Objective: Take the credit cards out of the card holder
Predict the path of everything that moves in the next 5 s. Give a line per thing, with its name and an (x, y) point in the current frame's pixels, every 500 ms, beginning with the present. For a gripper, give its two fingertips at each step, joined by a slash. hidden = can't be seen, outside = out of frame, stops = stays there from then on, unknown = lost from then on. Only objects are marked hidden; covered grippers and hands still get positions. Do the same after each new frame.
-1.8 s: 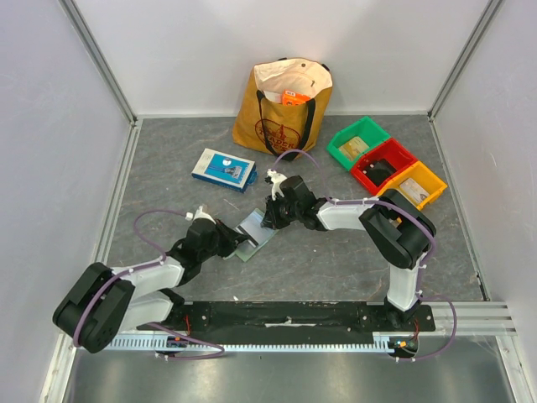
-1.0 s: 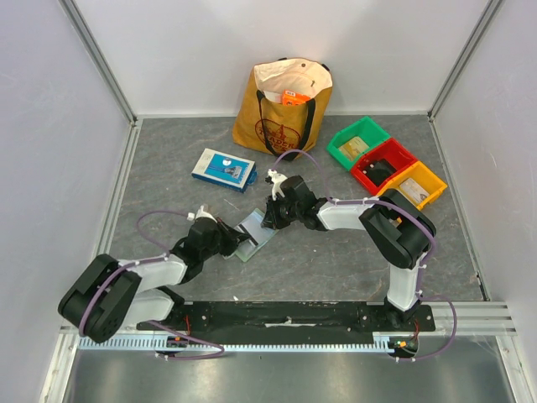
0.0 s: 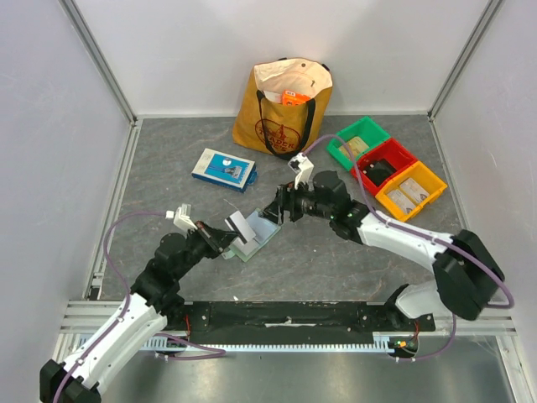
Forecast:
white credit card: (240, 227) (243, 212) (246, 208) (263, 210) (256, 222) (259, 223) (256, 216) (254, 220) (258, 215) (287, 204) (362, 185)
robot's left gripper: (238, 232)/(238, 232) (242, 218)/(242, 218) (245, 216)/(245, 216) (233, 215)/(244, 209) (242, 219)/(254, 208) (253, 217)/(253, 217) (245, 214)/(245, 214) (242, 215)/(242, 215) (245, 212)/(245, 212) (243, 216)/(247, 211) (210, 202)/(232, 197)
robot's right gripper: (260, 214)/(274, 206) (257, 220)/(266, 213) (254, 216)/(254, 216) (271, 216)/(271, 216) (268, 226)/(268, 226) (265, 229)/(265, 229) (263, 226)/(282, 206) (269, 218)/(283, 212) (263, 220)/(266, 220) (281, 204)/(281, 204) (362, 180)/(362, 180)

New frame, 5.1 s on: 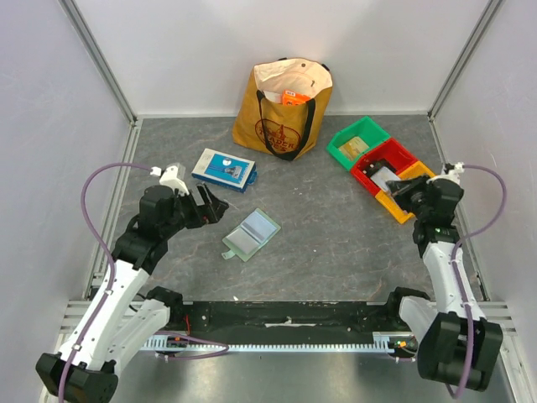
white credit card: (385, 179) (411, 190) (409, 190) (412, 191) stops
robot's left gripper: (203, 209)/(227, 204) (194, 217)/(219, 213) (193, 217)/(219, 213) (193, 217)/(218, 213) (211, 233)/(233, 228) (222, 243)/(241, 238) (228, 245)/(238, 243) (235, 245)/(237, 245) stops
robot's right gripper: (387, 182)/(387, 182) (413, 192)/(413, 192) (403, 192)/(406, 196) (393, 167)/(411, 181) (285, 191)/(301, 189) (265, 224)/(277, 218) (261, 235)/(273, 229) (262, 236)/(272, 230) (265, 227)/(277, 220) (265, 232)/(276, 225) (266, 232)/(267, 232)

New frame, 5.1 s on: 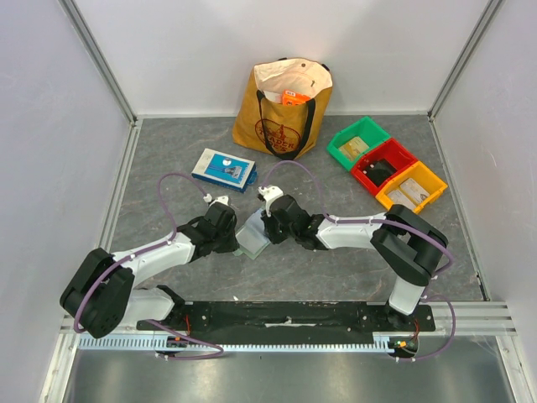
robot's left gripper: (236, 245)/(237, 245) (237, 245)/(239, 245) (237, 245)/(239, 245) (237, 245)/(239, 245) (238, 246)/(239, 245) (229, 242)/(238, 240) (226, 232)/(239, 228) (248, 232)/(259, 227) (255, 236)/(263, 230) (261, 236)/(265, 232) (263, 237)/(263, 237)
robot's right gripper: (265, 233)/(266, 233) (259, 231)/(267, 226) (266, 230)/(280, 223) (268, 231)/(274, 227) (265, 235)/(265, 235) (250, 253)/(250, 253) (254, 236)/(257, 232) (272, 222)/(273, 221) (272, 226)/(273, 225) stops

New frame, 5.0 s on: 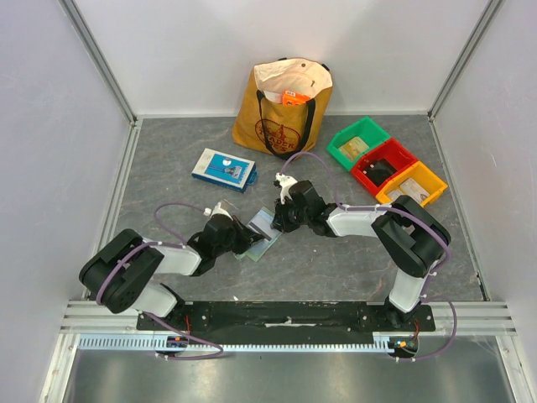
white credit card: (263, 228) (258, 232) (258, 232) (254, 234) (246, 234) (239, 217) (246, 207) (251, 202) (253, 207) (251, 222) (249, 233)
robot's left gripper: (263, 236)/(263, 236) (259, 242)/(259, 241) (257, 241)/(260, 237) (254, 240)/(254, 240) (244, 239)/(244, 239) (238, 225)/(238, 225) (246, 212)/(246, 212) (249, 212)/(249, 212) (235, 216)/(245, 207) (235, 222)/(249, 210) (243, 223)/(253, 214)
robot's right gripper: (272, 226)/(273, 226) (273, 226)/(274, 226) (273, 226)/(274, 226) (273, 226)/(274, 226) (272, 227)/(275, 226) (268, 215)/(281, 210) (259, 220)/(265, 215) (255, 215)/(255, 215) (260, 215)/(260, 215) (267, 227)/(267, 227) (261, 235)/(261, 235)

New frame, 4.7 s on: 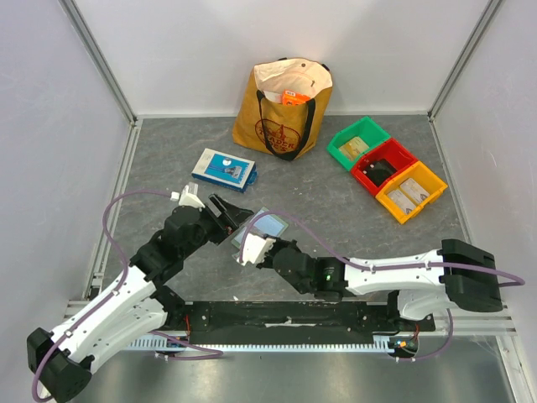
white credit card: (250, 229) (248, 237) (241, 231) (240, 226) (241, 222) (241, 219) (276, 197) (372, 176) (408, 191) stops
robot's left gripper: (238, 224)/(251, 212) (249, 222)/(250, 221) (238, 222)/(238, 222) (232, 217)/(232, 217) (233, 213)/(233, 213) (235, 210)/(235, 210) (232, 213)/(238, 204) (199, 198)/(221, 193) (189, 206)/(214, 203) (184, 207)/(210, 203) (176, 206)/(202, 200)
robot's right gripper: (264, 234)/(264, 234) (260, 235)/(260, 235) (255, 240)/(272, 218) (250, 248)/(268, 231) (247, 230)/(258, 226) (249, 220)/(249, 220) (274, 202)/(274, 202) (381, 171)/(381, 171) (407, 189)/(407, 189) (401, 188)/(408, 194) (421, 162)/(442, 181)

